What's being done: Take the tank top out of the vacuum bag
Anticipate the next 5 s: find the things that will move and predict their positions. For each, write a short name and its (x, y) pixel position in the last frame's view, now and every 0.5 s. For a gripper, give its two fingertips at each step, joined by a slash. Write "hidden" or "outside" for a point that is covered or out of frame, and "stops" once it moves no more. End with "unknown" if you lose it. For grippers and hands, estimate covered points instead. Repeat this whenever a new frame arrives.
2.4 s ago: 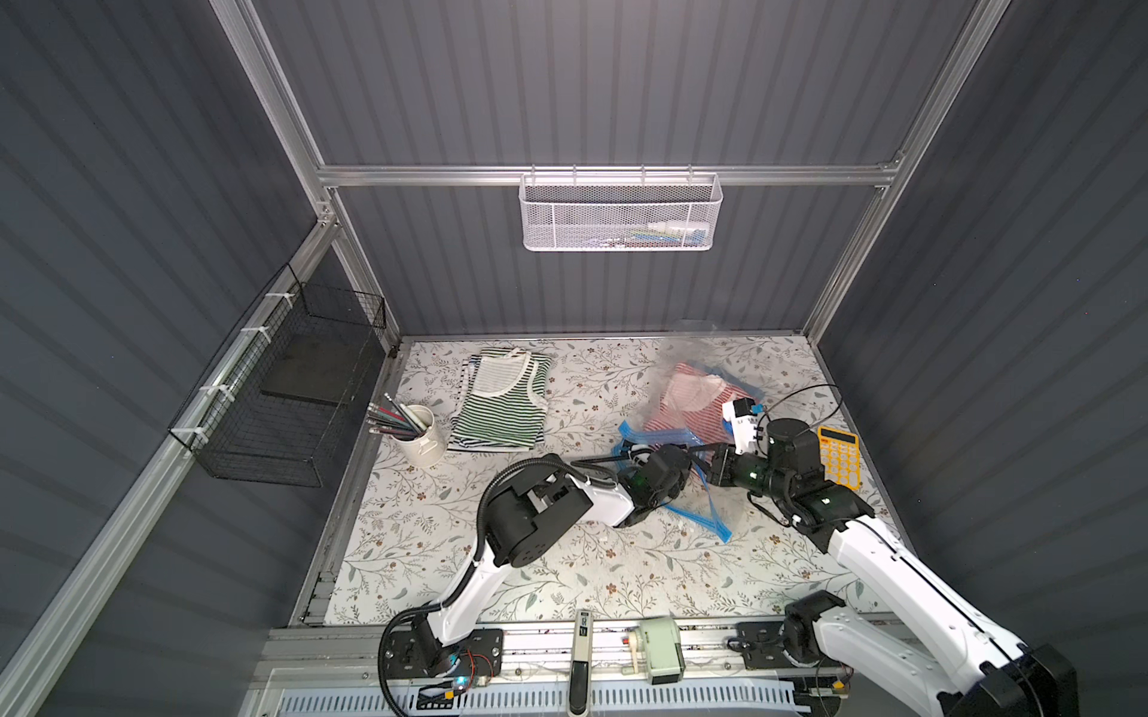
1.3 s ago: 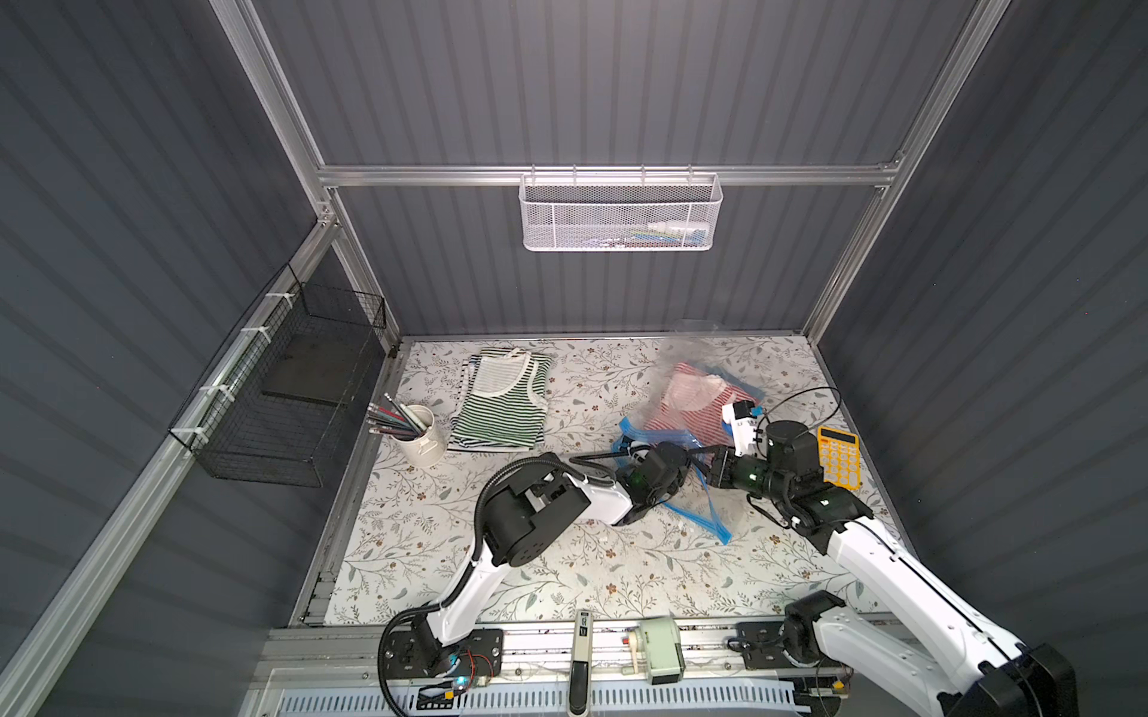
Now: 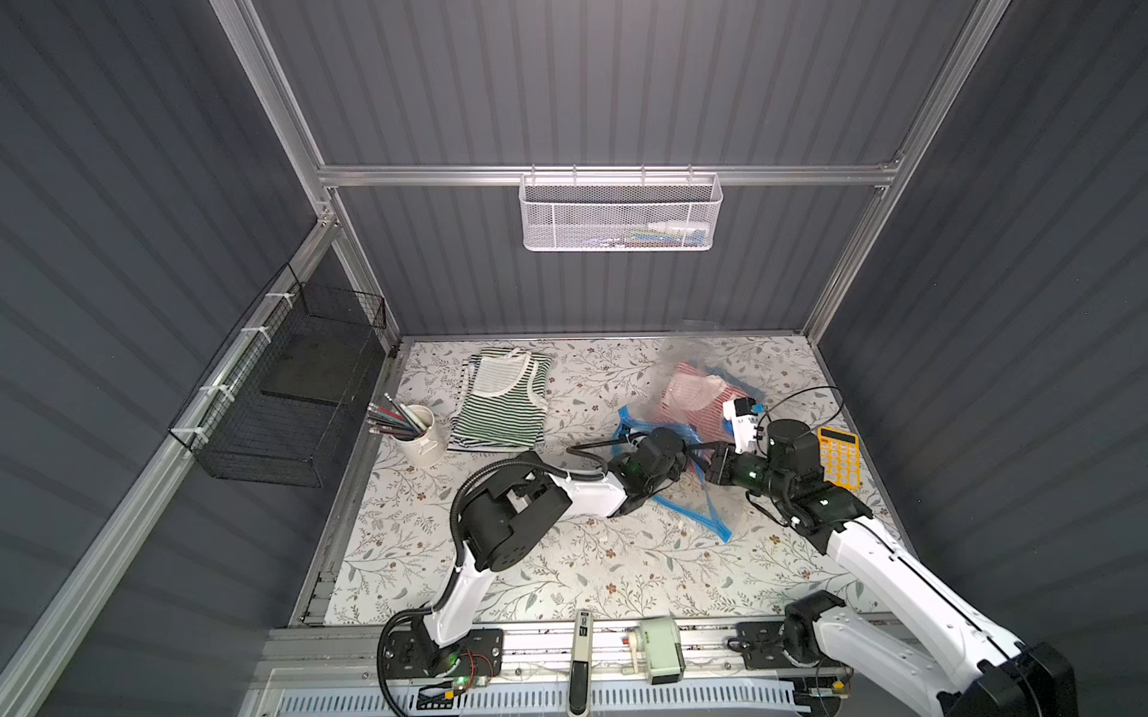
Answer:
red and white striped tank top: (698, 407) (696, 408) (694, 409) (683, 427) (664, 466) (665, 465) (666, 465) (667, 464) (667, 457) (666, 449) (640, 435)
robot's left gripper: (689, 440)/(693, 426) (686, 455)/(690, 441) (686, 451)/(687, 450) (689, 456)/(689, 456) (660, 491)/(665, 484) (656, 505)/(666, 485) (677, 480)/(678, 477) (681, 458)/(681, 458) (669, 443)/(669, 442) (659, 432)/(660, 431) (632, 397)/(633, 396)

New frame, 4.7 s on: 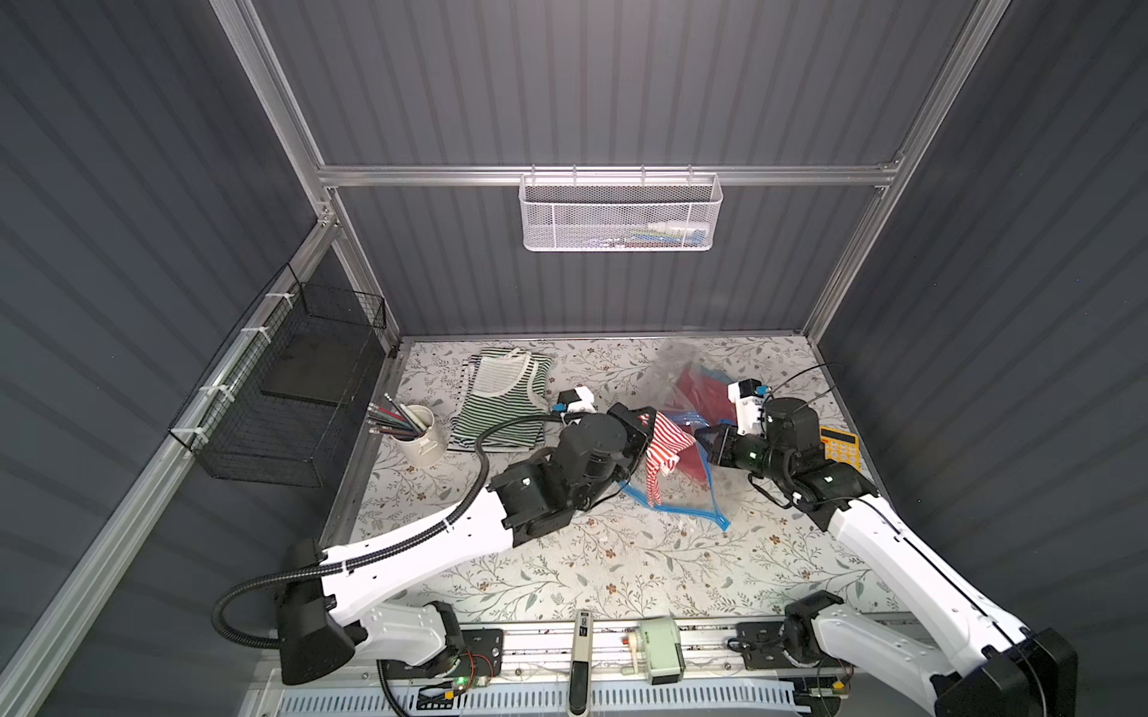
red and white striped tank top: (665, 446) (626, 426) (587, 406) (561, 385) (545, 364) (533, 338) (531, 335) (529, 332) (529, 337) (521, 363) (517, 378)
robot's left gripper: (653, 413)/(654, 412) (617, 390)/(618, 389) (581, 369)/(582, 368) (567, 350)/(568, 349) (543, 322)/(544, 321) (528, 295)/(528, 294) (522, 287)/(523, 286) (526, 288)/(527, 287) (526, 308)/(527, 307) (514, 345)/(514, 344) (509, 397)/(509, 396)
robot's right gripper: (697, 433)/(697, 433) (697, 434)/(697, 434) (696, 435)/(696, 435) (695, 435)/(696, 435) (687, 437)/(687, 437) (681, 437)/(681, 437) stops

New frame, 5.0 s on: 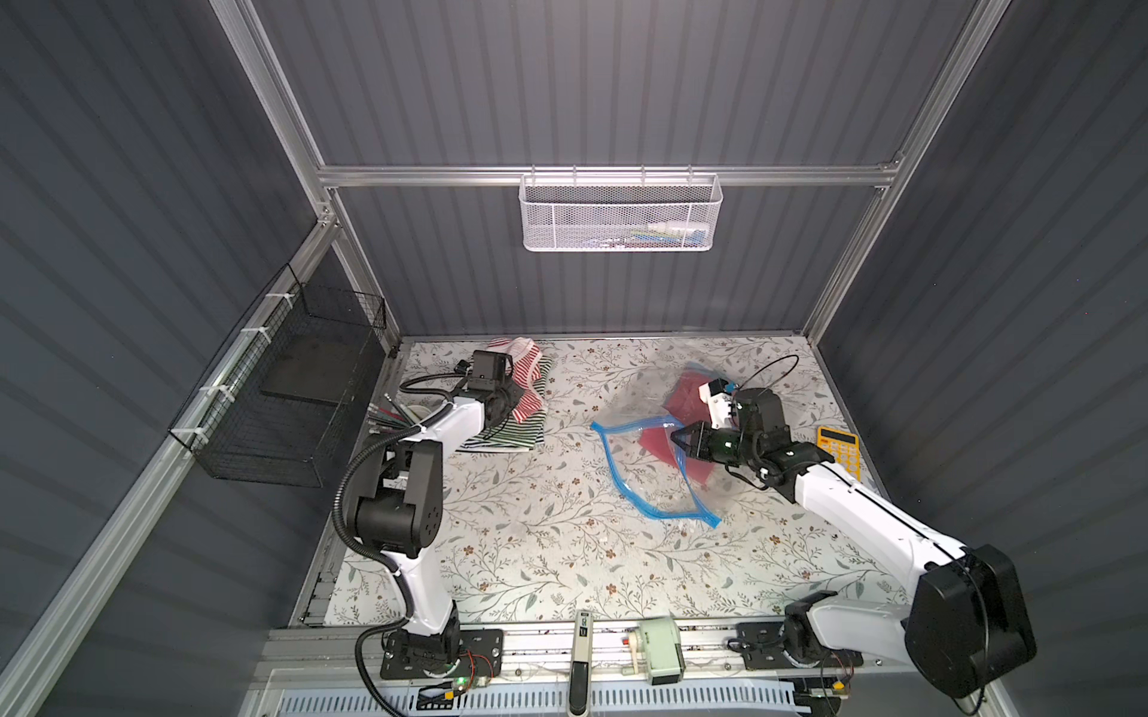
red and white striped tank top: (517, 378) (515, 383) (515, 388) (515, 393) (513, 393) (509, 393) stops
robot's left gripper: (509, 397)/(509, 396) (514, 407)/(515, 406) (507, 419)/(514, 409) (498, 431)/(514, 411) (473, 400)/(500, 387) (462, 405)/(484, 395) (465, 425)/(483, 418) (473, 424)/(480, 421) (474, 421)/(474, 421) (456, 411)/(456, 411) (445, 437)/(465, 428)

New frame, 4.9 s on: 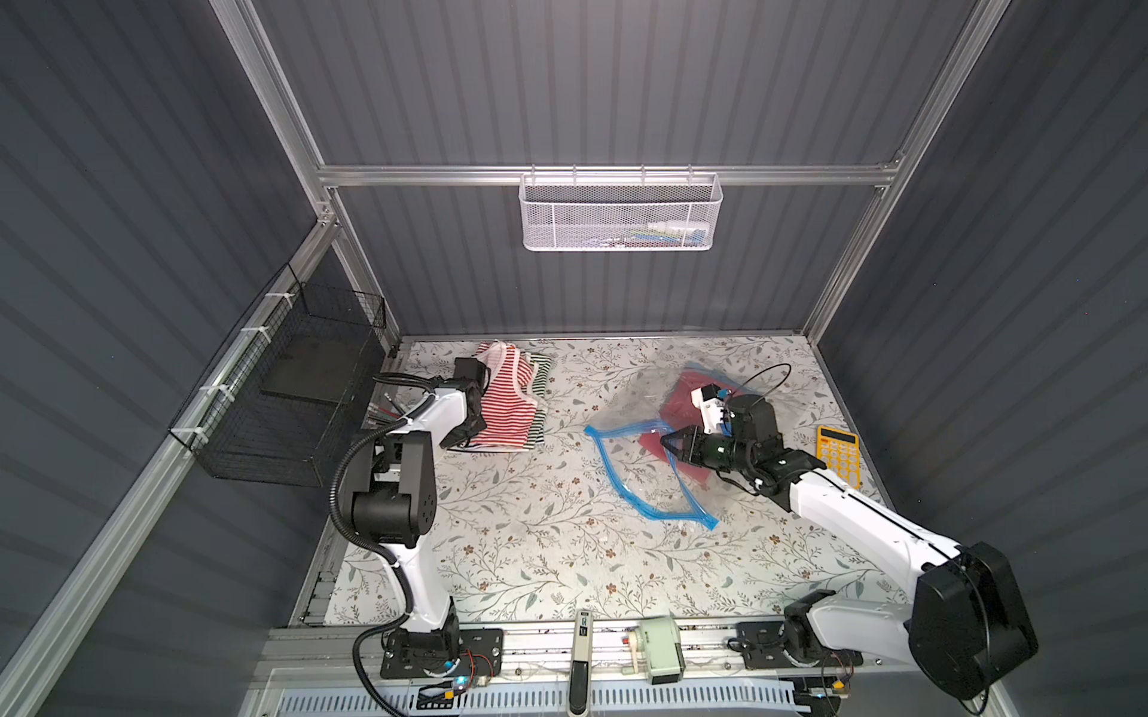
robot's left gripper: (448, 438)/(457, 434) (483, 378)/(508, 372) (523, 367)/(542, 368) (528, 362)/(542, 365) (522, 371)/(536, 374) (522, 372)/(535, 377) (522, 373)/(523, 374) (523, 346)/(524, 346) (514, 355)/(533, 351) (511, 340)/(540, 335) (538, 362)/(557, 358)

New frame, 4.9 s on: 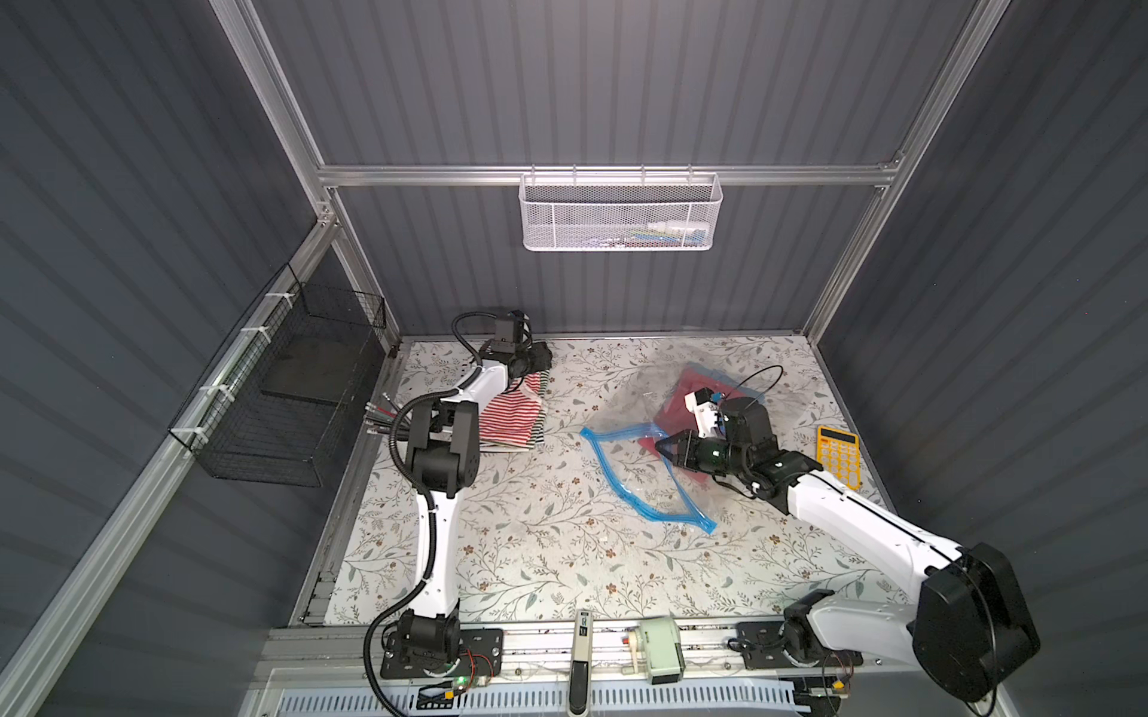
plain red tank top: (691, 423) (691, 423) (691, 423) (691, 423) (690, 423) (687, 423) (687, 423) (687, 423) (686, 423) (672, 430) (663, 442)
robot's left gripper: (534, 358)/(553, 354) (534, 362)/(559, 359) (534, 376)/(572, 371) (599, 459)/(636, 457) (649, 485)/(667, 472) (657, 481)/(669, 464) (661, 471)/(670, 454) (664, 469)/(672, 451) (669, 456)/(670, 455) (668, 445)/(669, 444) (656, 457)/(657, 456)

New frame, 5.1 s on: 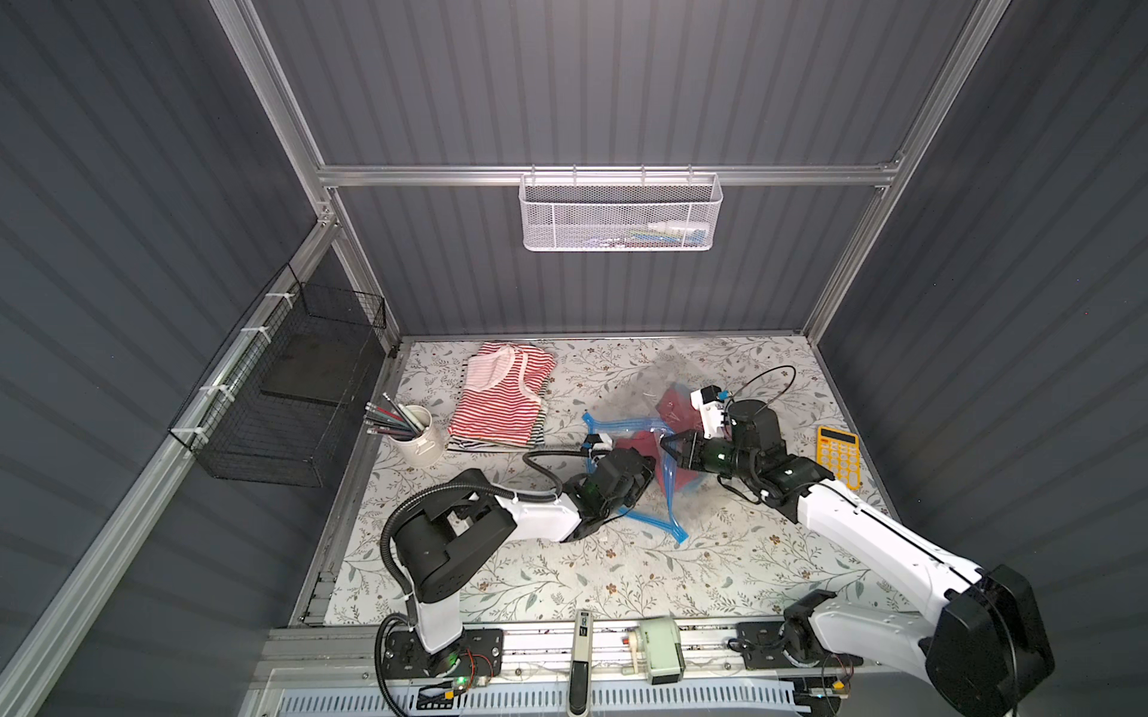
plain red tank top: (662, 445) (662, 447) (661, 449) (664, 445) (665, 443) (667, 440) (658, 456) (647, 475) (644, 480) stops
robot's left gripper: (654, 462)/(655, 461) (648, 478)/(654, 467) (644, 490)/(652, 476) (656, 476)/(663, 466) (660, 468)/(665, 458) (665, 453)/(666, 452) (650, 457)/(650, 456) (620, 500)/(630, 486) (617, 514)/(633, 493) (626, 518)/(638, 496) (629, 503)/(630, 502)

